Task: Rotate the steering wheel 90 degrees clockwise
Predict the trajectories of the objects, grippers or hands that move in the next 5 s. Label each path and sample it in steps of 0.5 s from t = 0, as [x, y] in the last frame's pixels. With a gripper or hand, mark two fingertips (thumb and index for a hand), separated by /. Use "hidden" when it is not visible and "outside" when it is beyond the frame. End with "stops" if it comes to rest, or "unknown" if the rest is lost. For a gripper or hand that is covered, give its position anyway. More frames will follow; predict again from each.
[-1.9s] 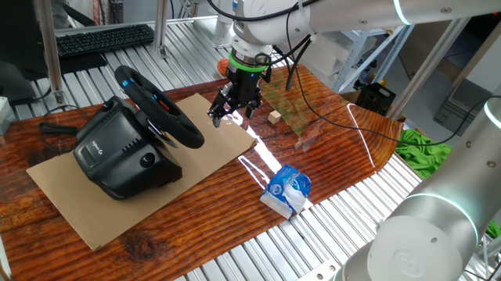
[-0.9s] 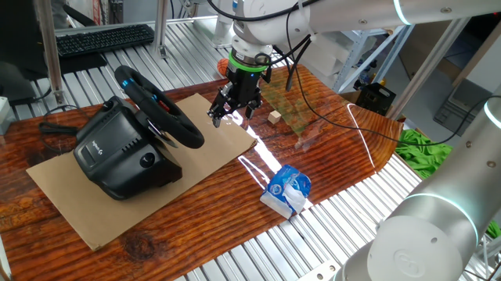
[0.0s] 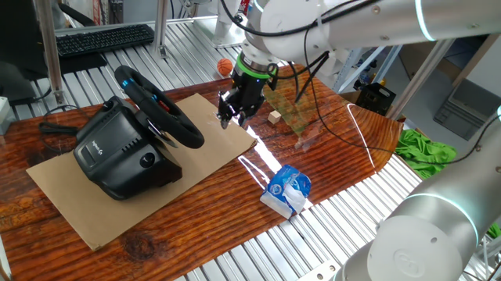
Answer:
gripper: [221, 127]/[240, 124] [228, 127]/[231, 127] [229, 128]/[229, 128] [229, 128]/[229, 128] [218, 131]/[218, 131] [207, 129]/[207, 129] [200, 127]/[200, 127] [196, 128]/[196, 128] [192, 124]/[192, 124] [188, 121]/[188, 121] [185, 120]/[185, 120]

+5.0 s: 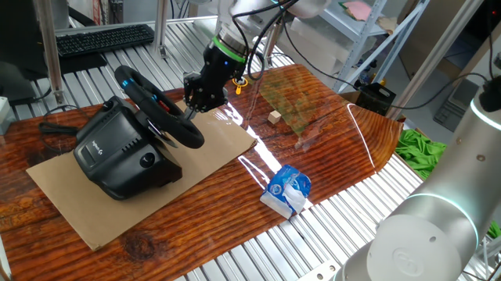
gripper: [185, 120]/[185, 120] [185, 121]/[185, 121] [188, 127]/[188, 127] [190, 130]/[190, 130] [188, 126]/[188, 126] [186, 120]/[186, 120] stops

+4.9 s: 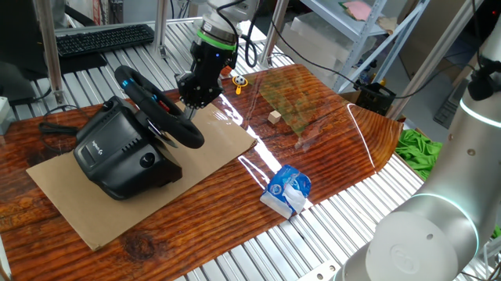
gripper: [186, 119]/[186, 119] [187, 120]/[187, 120] [183, 120]/[183, 120] [165, 119]/[165, 119] [158, 109]/[158, 109] [152, 109]/[152, 109] [141, 103]/[141, 103] [137, 102]/[137, 102] [138, 99]/[138, 99] [137, 102]/[137, 102] [136, 105]/[136, 105]

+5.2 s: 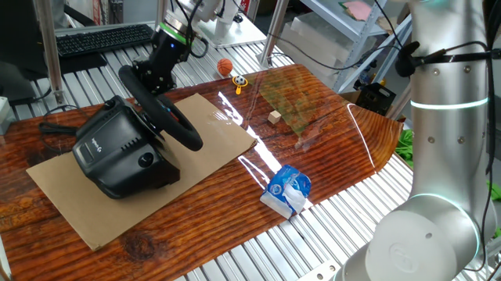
gripper: [136, 105]/[136, 105] [137, 107]/[137, 107] [138, 107]/[138, 107] [141, 104]/[141, 104] [144, 103]/[144, 103] [147, 102]/[147, 102] [148, 100]/[148, 100] stops

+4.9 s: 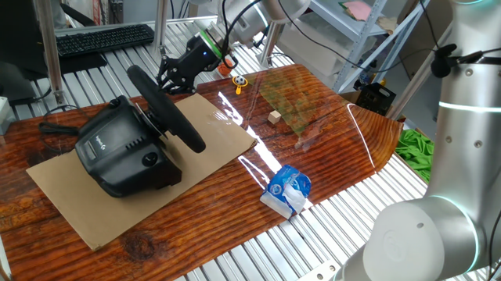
gripper: [151, 99]/[151, 99] [152, 100]/[152, 100] [152, 100]/[152, 100] [152, 98]/[152, 98] [146, 93]/[146, 93] [139, 92]/[139, 92] [137, 91]/[137, 91] [134, 90]/[134, 90] [134, 91]/[134, 91] [135, 89]/[135, 89] [137, 89]/[137, 89]

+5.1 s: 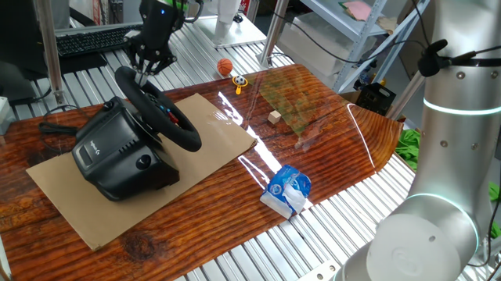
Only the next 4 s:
human hand: outside outside outside outside outside outside [86, 18]/[96, 16] [120, 20]/[132, 20] [123, 22]/[136, 21]
gripper: [138, 88]/[138, 88] [143, 84]/[143, 84] [153, 81]/[153, 81] [165, 81]/[165, 81] [180, 84]/[180, 84] [191, 92]/[191, 92] [192, 97]/[192, 97] stops

